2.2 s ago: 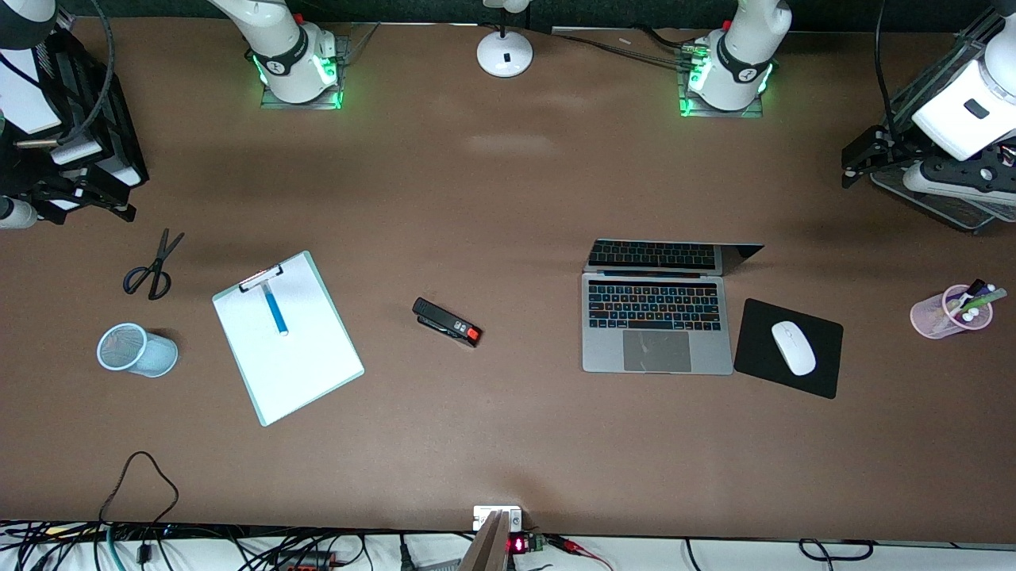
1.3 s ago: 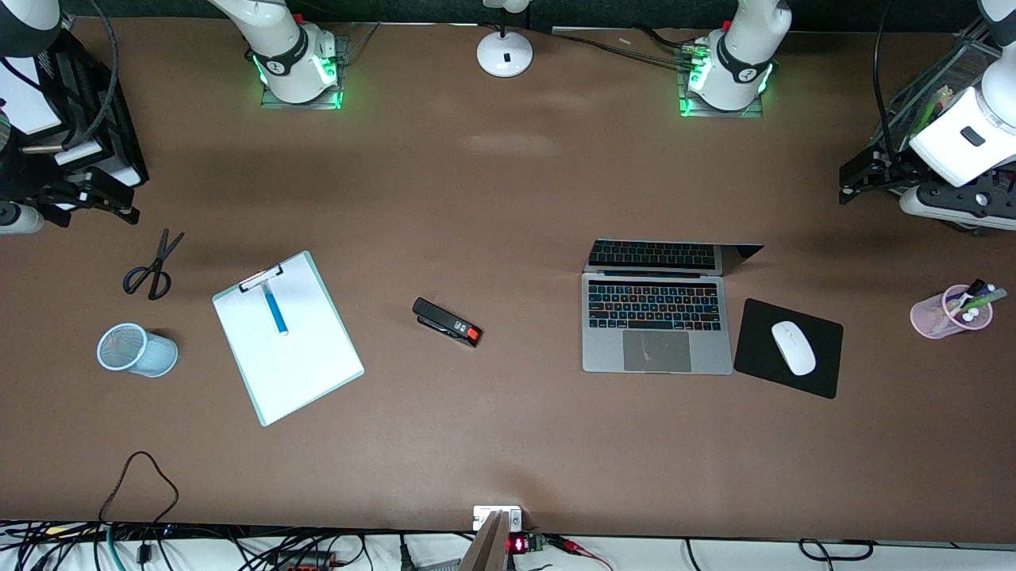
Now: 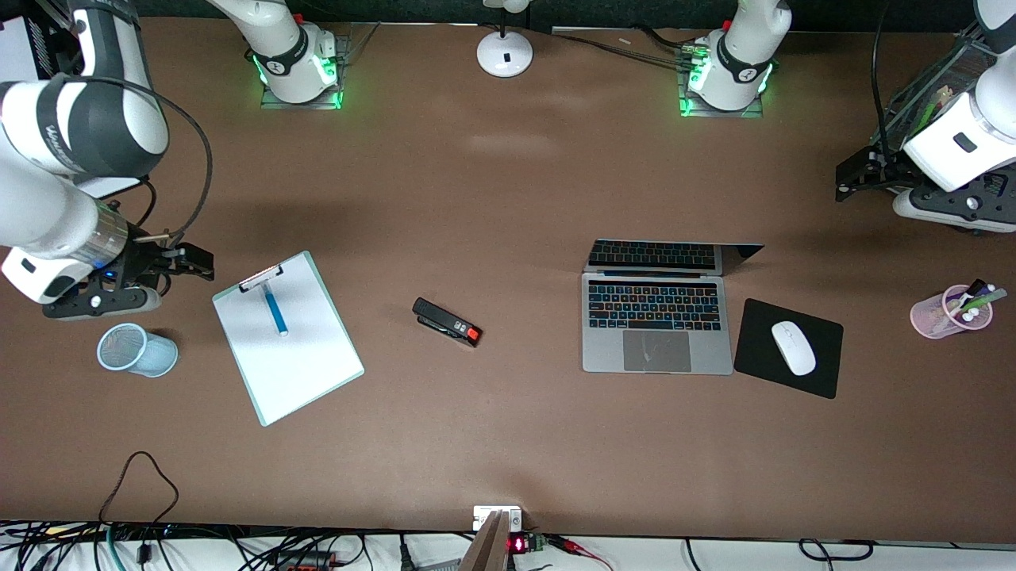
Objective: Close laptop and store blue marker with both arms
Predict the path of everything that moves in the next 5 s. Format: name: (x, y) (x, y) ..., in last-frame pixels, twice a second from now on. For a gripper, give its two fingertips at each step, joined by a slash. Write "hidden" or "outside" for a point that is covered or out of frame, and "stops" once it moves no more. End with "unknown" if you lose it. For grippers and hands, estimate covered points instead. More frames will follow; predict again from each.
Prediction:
robot's left gripper: (838, 197)/(903, 207) (835, 200)/(897, 211) (824, 201)/(883, 211) (831, 201)/(859, 205) (840, 195)/(842, 195) (807, 177)/(808, 177) (791, 172)/(791, 172) (770, 167)/(770, 167) (741, 156)/(741, 156) (706, 145)/(706, 145) (677, 172)/(678, 172)
robot's right gripper: (154, 282)/(208, 275) (169, 293)/(221, 285) (179, 302)/(230, 291) (191, 312)/(240, 300) (200, 323)/(247, 308) (225, 337)/(263, 320) (249, 341)/(277, 327) (256, 340)/(281, 327) (264, 341)/(285, 330) (271, 340)/(290, 330) (274, 338)/(292, 328)

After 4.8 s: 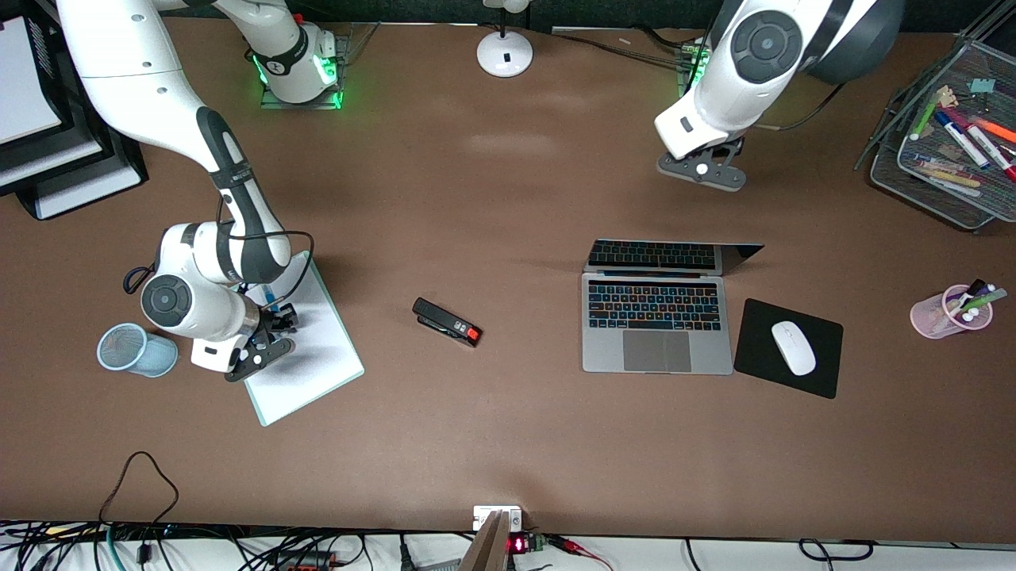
blue marker: (275, 308) (275, 308) (275, 308) (275, 308) (271, 310) (251, 315) (217, 311) (148, 313) (88, 330) (86, 342) (94, 344)
robot's left gripper: (688, 155)/(689, 155) (679, 194)/(680, 194) (680, 231)/(681, 231) (681, 255)/(682, 255) (691, 284)/(692, 284) (686, 313)/(686, 313) (673, 332)/(674, 332) (660, 340)/(660, 340) (659, 342)/(660, 342) (674, 346)/(675, 346) (698, 295)/(703, 296)
robot's right gripper: (273, 339)/(291, 329) (275, 336)/(292, 326) (275, 335)/(291, 327) (279, 333)/(287, 329) (277, 336)/(284, 332) (258, 346)/(266, 342) (228, 348)/(236, 343) (164, 337)/(171, 329) (108, 341)/(113, 332) (106, 351)/(111, 342) (117, 355)/(122, 346)

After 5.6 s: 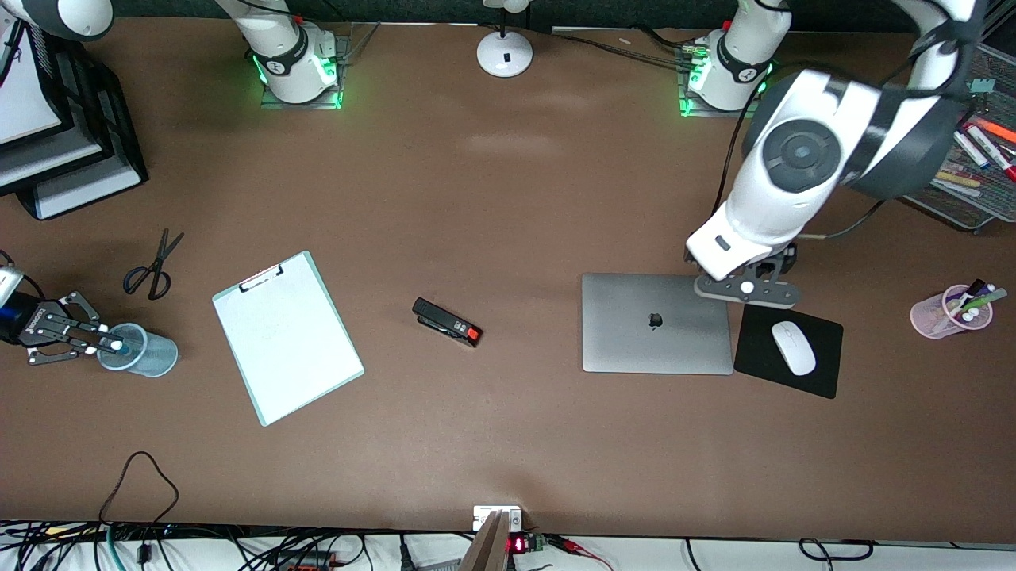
blue marker: (105, 344) (113, 346) (120, 347) (128, 347) stops
robot's left gripper: (701, 266)/(751, 272) (751, 226)/(812, 233) (783, 200)/(847, 211) (836, 210)/(901, 218) (843, 211)/(907, 218) (837, 207)/(900, 213) (835, 205)/(899, 211) stops
robot's right gripper: (121, 350)/(126, 342) (120, 348)/(125, 340) (119, 353)/(130, 333) (108, 368)/(131, 321) (128, 377)/(149, 328) (143, 364)/(175, 320) (147, 340)/(191, 305) (118, 283)/(172, 258) (96, 222)/(154, 212) (83, 209)/(143, 202) (62, 203)/(123, 199)

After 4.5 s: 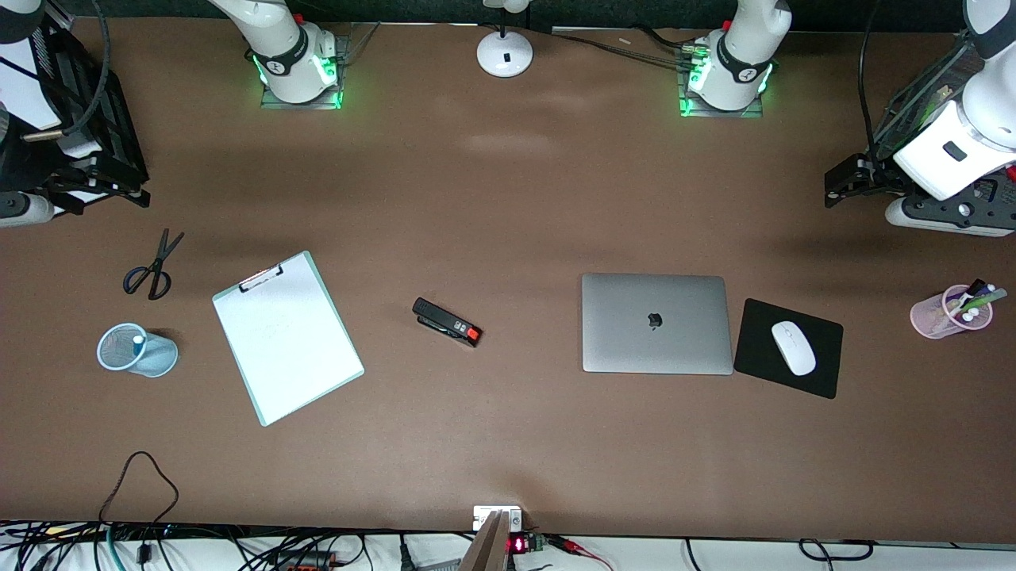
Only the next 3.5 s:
robot's right gripper: (85, 209)/(145, 202) (62, 203)/(123, 199) stops

